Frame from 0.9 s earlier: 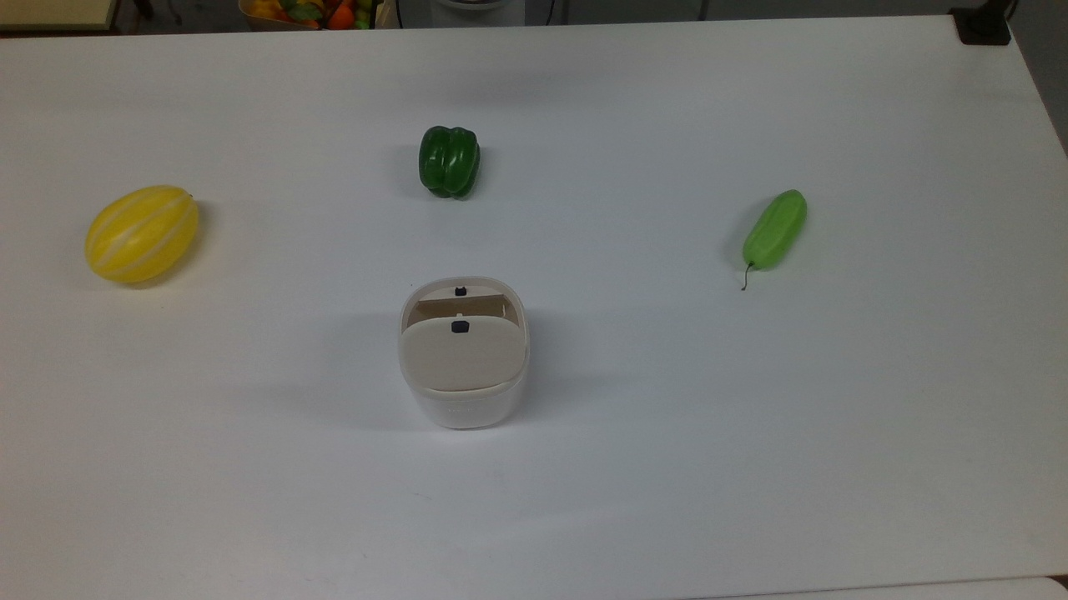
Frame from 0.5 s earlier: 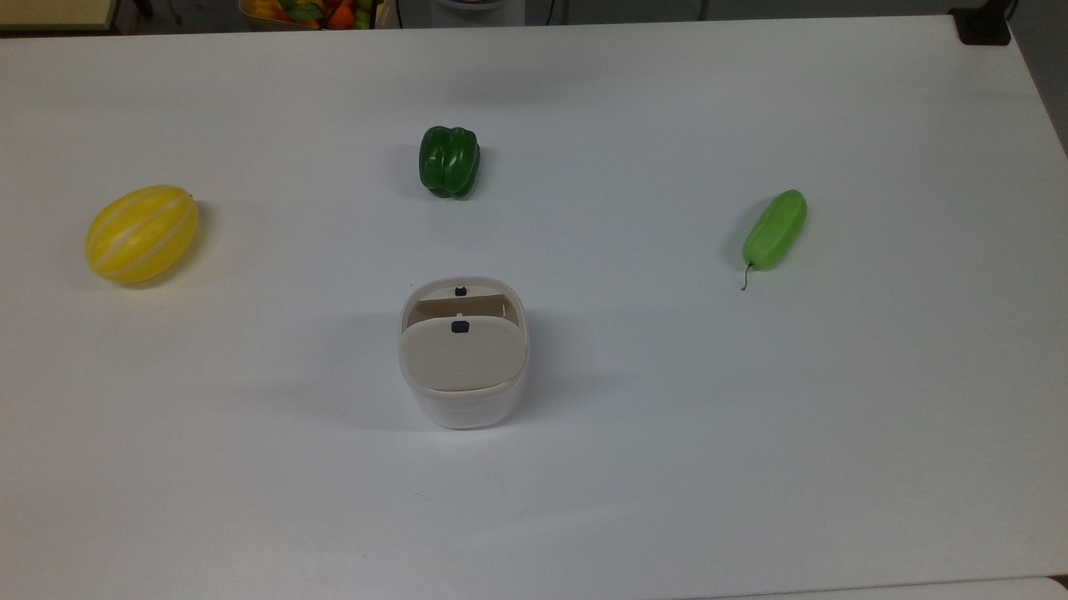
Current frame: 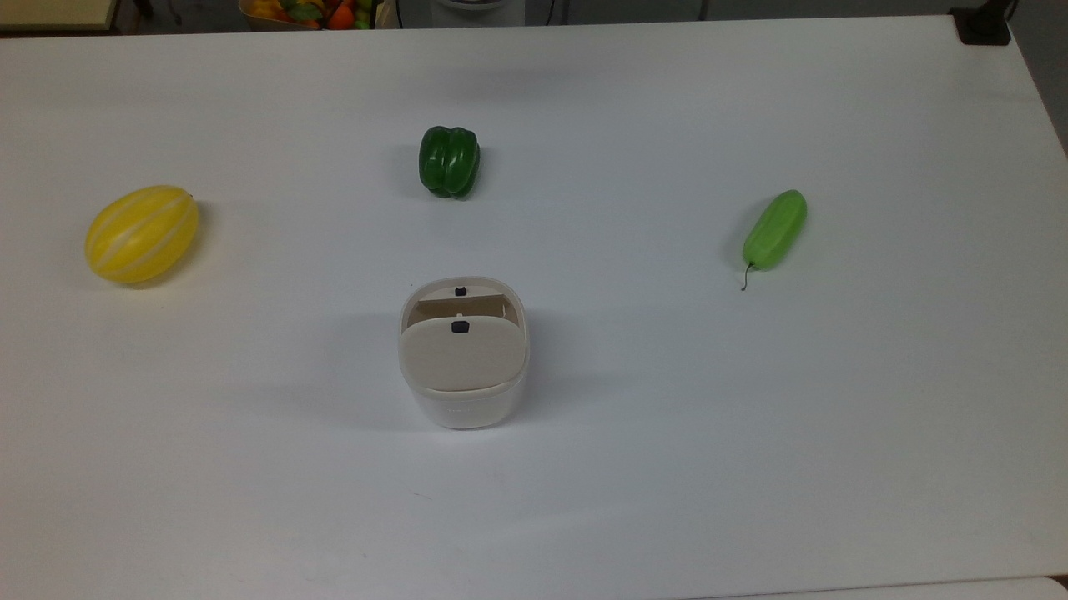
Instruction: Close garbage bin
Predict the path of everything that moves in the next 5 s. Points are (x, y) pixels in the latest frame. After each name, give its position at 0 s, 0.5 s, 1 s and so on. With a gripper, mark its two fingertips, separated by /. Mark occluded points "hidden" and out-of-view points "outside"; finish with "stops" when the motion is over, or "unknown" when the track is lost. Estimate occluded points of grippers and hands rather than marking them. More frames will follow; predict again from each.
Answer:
gripper: outside outside outside (363, 30)/(374, 30) (371, 114)/(372, 114) (380, 201)/(381, 201) (413, 256)/(414, 256) (409, 342)/(410, 342) (430, 353)/(430, 353) (450, 342)/(451, 342) (460, 321)/(461, 321)

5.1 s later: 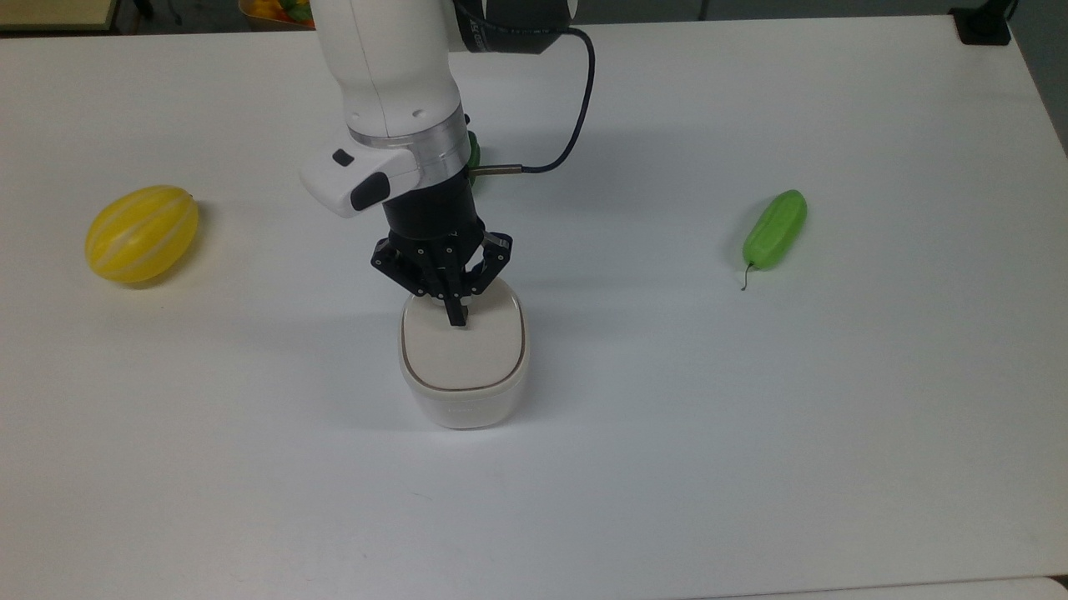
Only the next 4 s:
gripper: (461, 320)/(461, 320) (461, 323)/(462, 323) (457, 324)/(458, 324) (458, 324)/(459, 324) (452, 291)/(452, 291) (424, 155)/(433, 155) (387, 66)/(428, 67) (356, 28)/(439, 43) outside/(418, 0)

